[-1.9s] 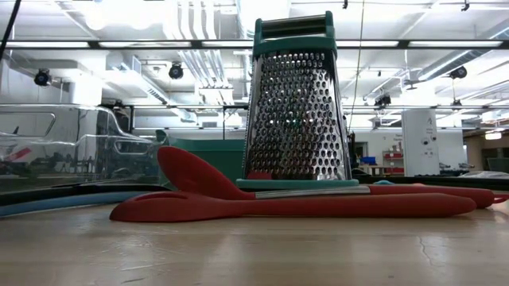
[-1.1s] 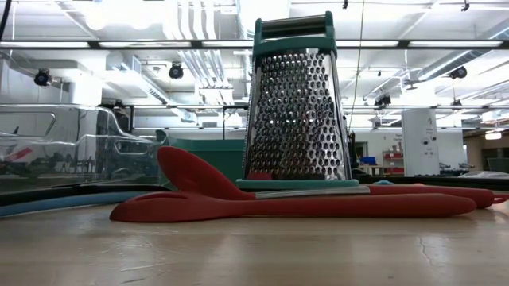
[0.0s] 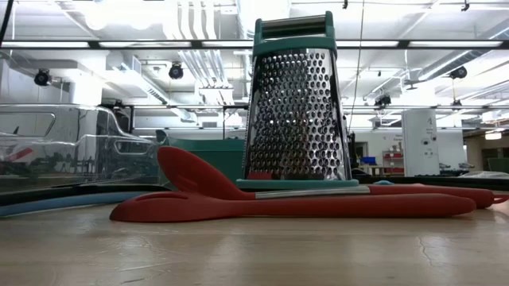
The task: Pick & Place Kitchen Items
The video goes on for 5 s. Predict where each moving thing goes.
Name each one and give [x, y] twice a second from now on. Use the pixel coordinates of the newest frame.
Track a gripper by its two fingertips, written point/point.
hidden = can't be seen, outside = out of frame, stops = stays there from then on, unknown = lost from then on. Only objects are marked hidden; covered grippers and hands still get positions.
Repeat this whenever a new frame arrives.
robot's left gripper: outside outside [77, 68]/[34, 37] outside outside outside outside outside outside outside [12, 17]/outside

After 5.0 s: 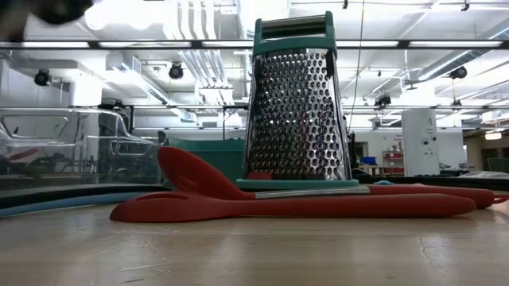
robot's left gripper: [12, 17]/outside outside outside outside outside outside outside outside outside outside outside

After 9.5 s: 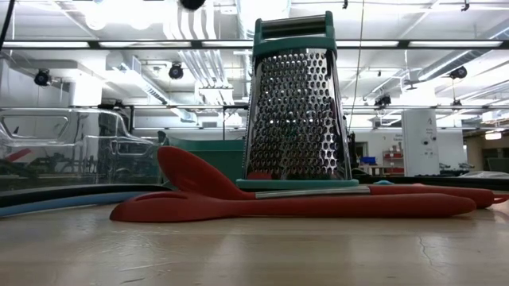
red slotted spoon with steel neck: [314, 189] [314, 189] [314, 189] [314, 189] [314, 189] [314, 189] [314, 189] [314, 189] [314, 189] [307, 178] [299, 167]
robot's left gripper: outside [182, 40]/[181, 21] [192, 64]/[190, 48] [203, 80]/[197, 66] [207, 84]/[198, 71] [200, 91]/[189, 80] [197, 125]/[185, 120] [195, 128]/[182, 127] [192, 155]/[176, 159] [196, 165]/[183, 172] [186, 164]/[183, 164]

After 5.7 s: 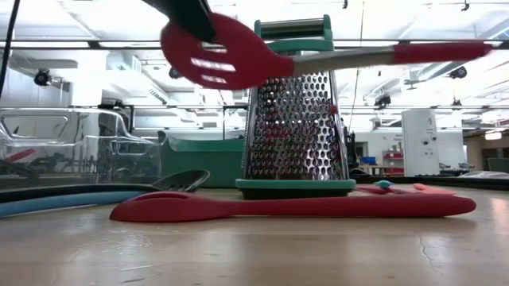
red slotted spoon with steel neck: [310, 60] hidden hidden hidden [234, 118] [240, 126] [238, 132] hidden hidden hidden hidden
robot's left gripper: [212, 34]/[210, 33] outside outside [194, 46]/[193, 46] [184, 110]/[183, 111] [191, 112]/[190, 114] [191, 114]/[190, 117] [194, 113]/[193, 118] [199, 105]/[199, 112] [205, 109]/[202, 106] [194, 156]/[189, 156]

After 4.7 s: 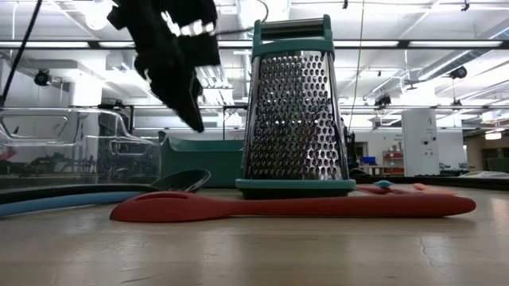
black slotted spoon: [91, 188] [91, 188] [91, 188] [88, 190] [91, 156] [109, 136] [145, 147] [176, 152] [199, 154] [195, 151] [190, 165]
robot's left gripper: [201, 130]/[197, 128] [198, 161]/[193, 161] [199, 170]/[193, 171] [193, 167]/[193, 166] [197, 134]/[197, 133] [204, 81]/[204, 81] [202, 85]/[202, 85] [203, 95]/[203, 95] [186, 127]/[187, 127] [180, 147]/[180, 147] [178, 154]/[178, 154]

